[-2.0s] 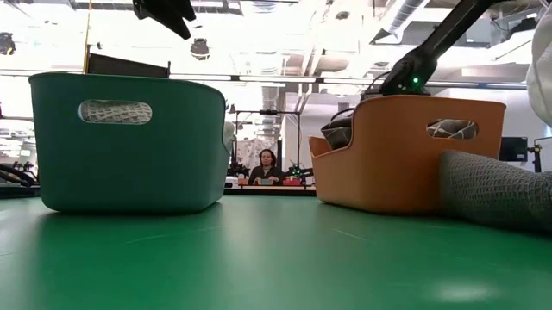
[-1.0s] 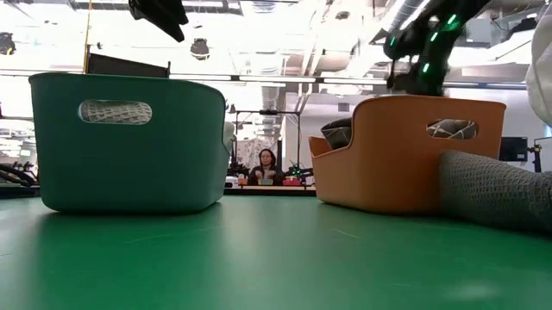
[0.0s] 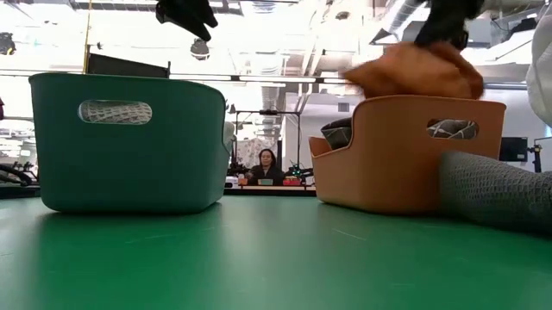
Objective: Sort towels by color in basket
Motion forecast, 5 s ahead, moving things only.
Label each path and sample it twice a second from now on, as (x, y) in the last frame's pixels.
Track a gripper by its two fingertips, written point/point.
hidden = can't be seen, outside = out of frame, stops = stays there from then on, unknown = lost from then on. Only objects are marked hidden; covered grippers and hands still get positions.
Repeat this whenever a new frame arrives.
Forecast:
orange towel: (415, 81) (401, 115) (399, 118) (398, 119) (398, 119) (398, 120) (398, 122) stops
orange basket: (409, 155) (409, 155) (414, 156) (417, 156) stops
robot's left gripper: (212, 28)/(218, 15) (211, 29)/(217, 16) (211, 29)/(216, 16) (211, 29)/(216, 16) (213, 28)/(218, 12) (213, 29)/(219, 14) (213, 31)/(220, 16) (213, 31)/(220, 16) (213, 31)/(218, 16) (206, 36)/(211, 23) (179, 79)/(181, 64)
robot's right gripper: (412, 49)/(412, 49) (384, 136)/(385, 137) (383, 179)/(386, 183) (374, 85)/(379, 102) (387, 84)/(391, 100) (407, 165)/(409, 168) (385, 80)/(391, 87) (418, 143)/(413, 144) (424, 157)/(419, 156) (409, 97)/(413, 102) (419, 94)/(427, 96)

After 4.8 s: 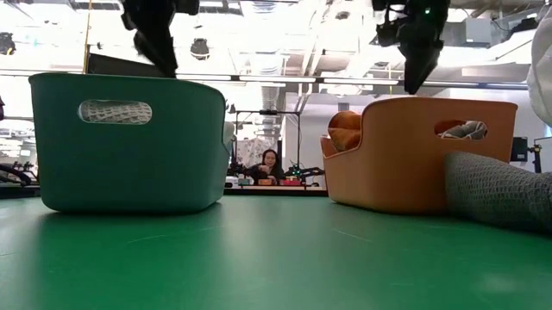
white towel: (543, 71) (543, 71) (543, 71) (541, 109) (501, 86) (369, 60) (222, 87) (221, 93) (220, 98) (223, 80) (155, 55)
beige waffle towel: hidden hidden hidden hidden (517, 82) (414, 73) (240, 74) (240, 79) (240, 83) (272, 163) (280, 183)
robot's left gripper: (177, 71)/(178, 58) (181, 75)/(183, 58) (188, 81)/(191, 70) (183, 75)/(179, 60) (182, 35)/(180, 17) outside outside outside outside outside outside
robot's right gripper: (406, 92)/(412, 95) (436, 35)/(430, 63) outside/(511, 3) outside (520, 60)/(517, 64) outside outside outside outside outside/(298, 0) outside/(313, 23)

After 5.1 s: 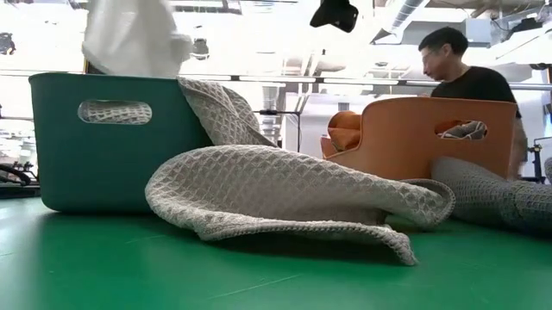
white towel: (138, 50) (134, 53) (164, 77) (155, 106) (155, 105) (157, 96) (157, 96) (160, 110) (166, 108) (171, 107) (162, 105)
beige waffle towel: (280, 183) (280, 183) (280, 183) (280, 183) (280, 183) (280, 183) (280, 183) (280, 183) (290, 181) (300, 180) (298, 180)
green basket: (130, 143) (130, 143) (130, 143) (130, 143) (130, 143) (130, 143) (130, 143) (129, 143) (137, 142) (145, 140) (136, 140)
robot's left gripper: outside outside (214, 15)/(214, 15) (173, 136)/(173, 136) (173, 123)/(175, 113) (158, 62)/(156, 44) (158, 100)/(154, 96) (178, 157)/(172, 154) (180, 163)/(175, 158) (198, 164)/(186, 156) (184, 159)/(170, 149)
robot's right gripper: outside/(312, 23) outside/(312, 25) outside/(349, 19) outside/(356, 9) outside/(352, 6) outside/(351, 7) outside outside stops

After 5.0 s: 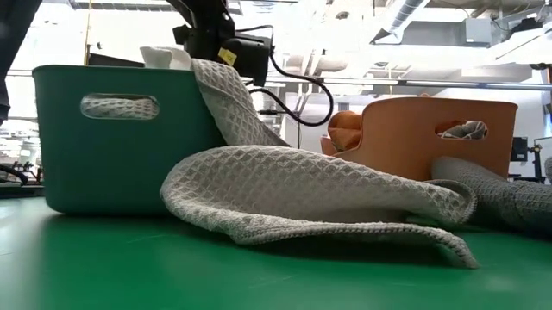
white towel: (162, 105) (157, 96) (157, 96) (156, 96) (155, 98) (155, 99) (155, 99) (155, 102) (154, 107) (154, 112) (154, 114)
green basket: (136, 140) (123, 139) (123, 139) (123, 139) (122, 139) (122, 139) (122, 139) (120, 139) (118, 140) stops
robot's left gripper: (184, 159)/(170, 149) (176, 106)/(161, 90) (193, 97)/(180, 92) (192, 127)/(176, 125) (178, 139)/(170, 137) (171, 102)/(165, 99) (223, 31)/(217, 15) (172, 149)/(167, 142) (181, 99)/(175, 91) (230, 21)/(222, 3) (266, 35)/(245, 6)
robot's right gripper: outside outside outside outside outside outside outside outside outside outside/(372, 6) outside/(376, 11)

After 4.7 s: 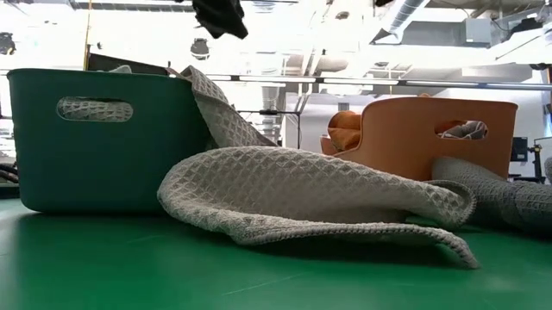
beige waffle towel: (297, 183) (297, 183) (297, 184) (297, 184) (297, 184) (297, 184) (296, 184) (296, 178) (295, 139) (234, 77) (174, 38)
robot's left gripper: (245, 21)/outside (274, 79)/(259, 55) (267, 153)/(259, 137) (293, 143)/(293, 143) (303, 108)/(302, 106) (314, 133)/(314, 114) (299, 167)/(296, 163) (305, 147)/(305, 147) outside outside outside
robot's right gripper: outside/(375, 5) outside/(380, 8) outside outside outside outside outside outside outside outside outside

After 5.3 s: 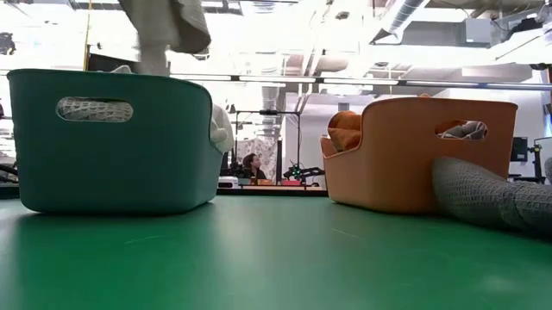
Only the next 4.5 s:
beige waffle towel: (166, 24) (155, 47) (190, 62) (148, 54) (103, 61) (100, 81) (106, 87) (101, 85) (97, 82) (97, 85)
robot's left gripper: outside outside outside outside (166, 15)/(166, 15) (159, 110)/(159, 110) (141, 172)/(142, 173) (170, 137)/(172, 135) (193, 94)/(193, 89) (142, 68)/(133, 53)

